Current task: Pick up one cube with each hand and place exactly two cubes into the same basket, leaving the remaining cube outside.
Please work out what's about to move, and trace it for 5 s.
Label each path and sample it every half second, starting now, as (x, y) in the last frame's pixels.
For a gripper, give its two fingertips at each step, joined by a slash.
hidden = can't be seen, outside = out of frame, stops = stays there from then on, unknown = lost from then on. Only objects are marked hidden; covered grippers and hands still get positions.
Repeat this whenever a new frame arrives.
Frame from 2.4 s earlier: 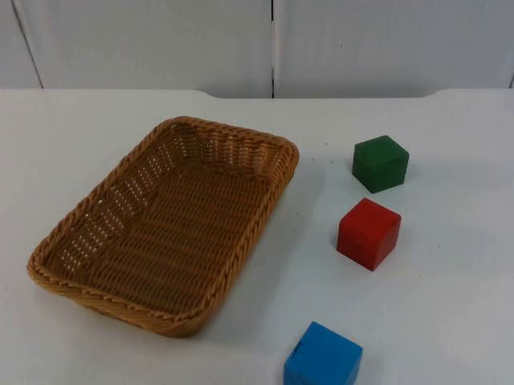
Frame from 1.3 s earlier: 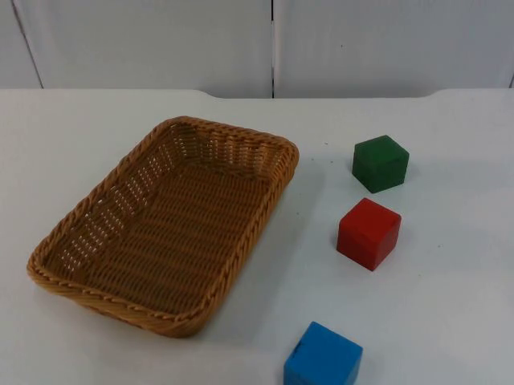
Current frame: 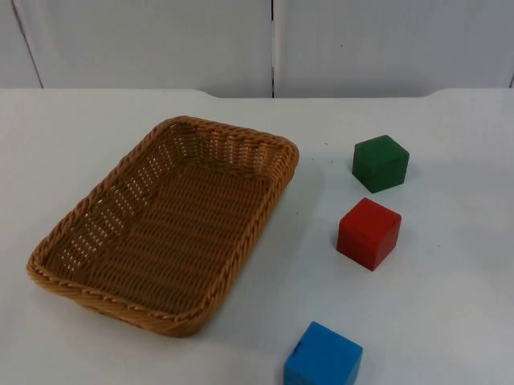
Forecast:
robot's left gripper: outside outside outside/(67, 61) (46, 72)/(122, 54) (172, 121)/(251, 122) (291, 138)/(371, 151) (334, 167)/(408, 187) (357, 185)/(428, 216) (336, 205)/(401, 242) (332, 223)/(395, 260) (338, 225)/(399, 261)
robot's right gripper: outside outside outside outside (464, 88)/outside (421, 98)/(479, 94) (403, 119)/(457, 114) (378, 114)/(430, 100) (358, 133)/(407, 114) (354, 148)/(402, 129) (352, 151)/(400, 132)

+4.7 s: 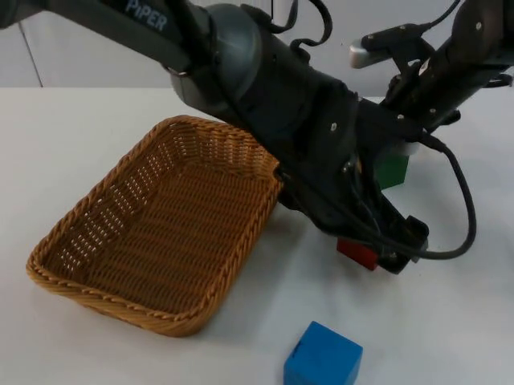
red cube: (369, 233) (369, 233) (369, 233) (369, 233) (367, 225) (367, 167) (358, 139) (322, 145) (219, 175) (134, 201) (108, 206)
green cube: (381, 164) (381, 164) (383, 163) (389, 161) (401, 128) (428, 31) (435, 0) (432, 0) (349, 14) (250, 61) (213, 92)
robot's left gripper: (334, 224)/(396, 261) (338, 228)/(399, 264) (342, 222)/(404, 258) (343, 221)/(405, 257) (347, 235)/(381, 255) (348, 146)/(387, 166) (342, 132)/(383, 152) (303, 132)/(342, 155) (194, 166)/(235, 185) (94, 208)/(139, 217) (83, 218)/(128, 221)
robot's right gripper: (353, 154)/(401, 135) (352, 151)/(400, 132) (361, 150)/(410, 133) (363, 173)/(406, 158) (375, 148)/(402, 140) (398, 23)/(430, 16) (409, 1)/outside (406, 3)/outside (318, 17)/(350, 6) (222, 72)/(254, 56) (187, 107)/(217, 90)

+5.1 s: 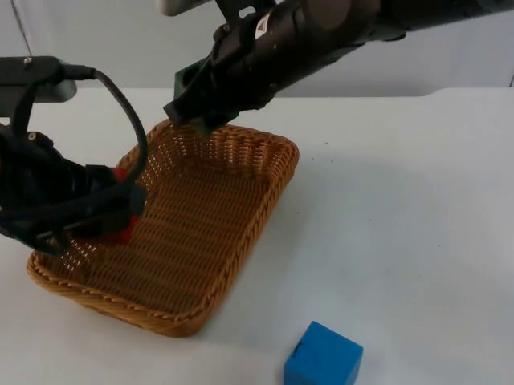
red cube: (106, 206) (118, 204) (127, 210) (131, 227) (136, 244) (138, 254) stops
green cube: (209, 97) (210, 120) (211, 140) (209, 158) (207, 175) (206, 186) stops
robot's left gripper: (78, 217)/(122, 219) (90, 185)/(133, 186) (108, 234)/(148, 238) (113, 238)/(152, 243) (103, 234)/(162, 240) (50, 145)/(119, 148) outside/(18, 28) outside outside outside outside
robot's right gripper: (186, 110)/(217, 92) (184, 123)/(214, 105) (190, 164)/(218, 146) (195, 189)/(221, 170) (189, 179)/(223, 156) (181, 46)/(223, 26) outside outside outside (396, 6)/outside outside

